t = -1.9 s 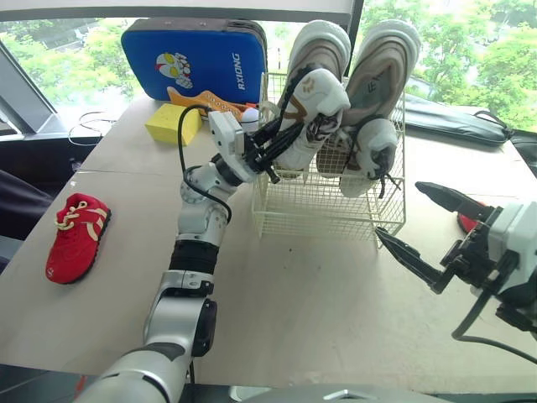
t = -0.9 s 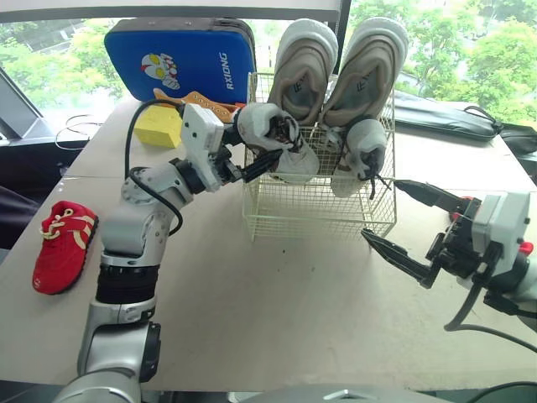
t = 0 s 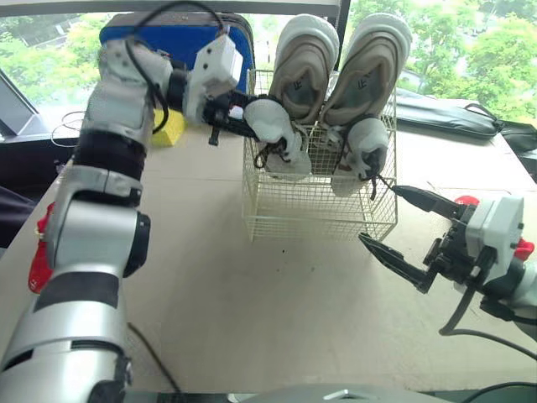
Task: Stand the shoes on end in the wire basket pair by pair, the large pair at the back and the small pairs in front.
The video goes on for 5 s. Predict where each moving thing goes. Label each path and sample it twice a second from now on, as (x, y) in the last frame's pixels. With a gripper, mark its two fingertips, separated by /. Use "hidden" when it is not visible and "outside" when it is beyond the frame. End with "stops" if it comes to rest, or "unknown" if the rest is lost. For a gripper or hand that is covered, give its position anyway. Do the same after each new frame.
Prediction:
small white sneaker with dark laces: (279, 140) (284, 157) stops
small red sneaker: (488, 229) (487, 228) (484, 226) (484, 226) (484, 226) (484, 226) (476, 214) (469, 201) (425, 199) (358, 204) (329, 201)
left gripper: (263, 101)/(265, 138) (272, 122)/(273, 152) (251, 115)/(258, 143) (338, 187)/(347, 222) (343, 218)/(343, 259) (341, 208)/(347, 249) (333, 191)/(339, 223) (324, 175)/(331, 197) (326, 169)/(334, 185) (335, 171)/(344, 182) (331, 172)/(339, 180)
right gripper: (391, 188)/(358, 234) (397, 189)/(363, 233) (409, 191)/(375, 230) (486, 221)/(441, 240) (532, 234)/(497, 246) (532, 228)/(497, 249) (524, 216)/(501, 232) (517, 205)/(505, 214) (471, 185)/(470, 196) (399, 162)/(408, 177) (368, 131)/(386, 171)

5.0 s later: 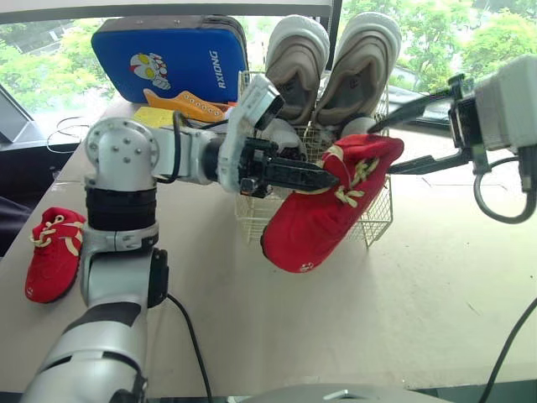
small red sneaker: (329, 201) (304, 116) (317, 141) (317, 157) (357, 155) (358, 186) (345, 197) stops
left gripper: (331, 172)/(339, 180) (293, 108)/(300, 106) (305, 136)/(313, 133) (318, 158)/(327, 161) (277, 193)/(283, 226) (265, 195)/(273, 234) (261, 202)/(272, 242) (242, 210)/(257, 243) (155, 214)/(183, 227) (25, 251)/(68, 247) (11, 272)/(53, 267)
right gripper: (368, 131)/(386, 171) (373, 147)/(375, 173) (337, 152)/(332, 154) (340, 161)/(336, 166) (382, 152)/(375, 165) (382, 182)/(376, 196) (365, 191)/(361, 209) (372, 181)/(357, 213) (389, 173)/(373, 217) (323, 173)/(327, 240) (325, 192)/(330, 254)

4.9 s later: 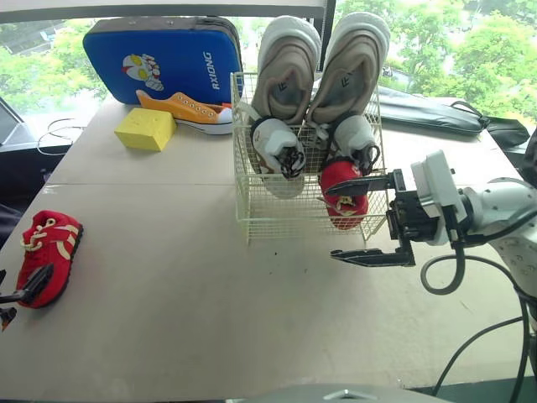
small white sneaker with dark laces: (279, 158) (279, 158) (279, 158) (279, 158) (279, 158) (279, 158) (279, 158) (282, 157) (287, 156) (292, 158) (292, 159)
small red sneaker: (50, 259) (53, 262) (174, 230) (188, 197) (175, 243) (178, 247) (178, 247) (227, 182) (269, 152) (283, 179) (280, 194)
left gripper: (5, 270)/(53, 264) (35, 279)/(55, 275) (153, 241)/(165, 244) (169, 214)/(183, 215) (159, 256)/(170, 258) (155, 250)/(164, 254) (175, 234)/(182, 240) (215, 176)/(225, 182) (248, 146)/(257, 158) (261, 166)/(267, 188) (257, 193)/(268, 217)
right gripper: (325, 192)/(330, 254) (328, 193)/(331, 258) (325, 191)/(328, 254) (325, 198)/(325, 259) (318, 188)/(317, 247) (322, 191)/(318, 250) (338, 195)/(328, 255) (357, 203)/(349, 266) (373, 208)/(365, 272) (380, 204)/(368, 268) (389, 204)/(372, 263)

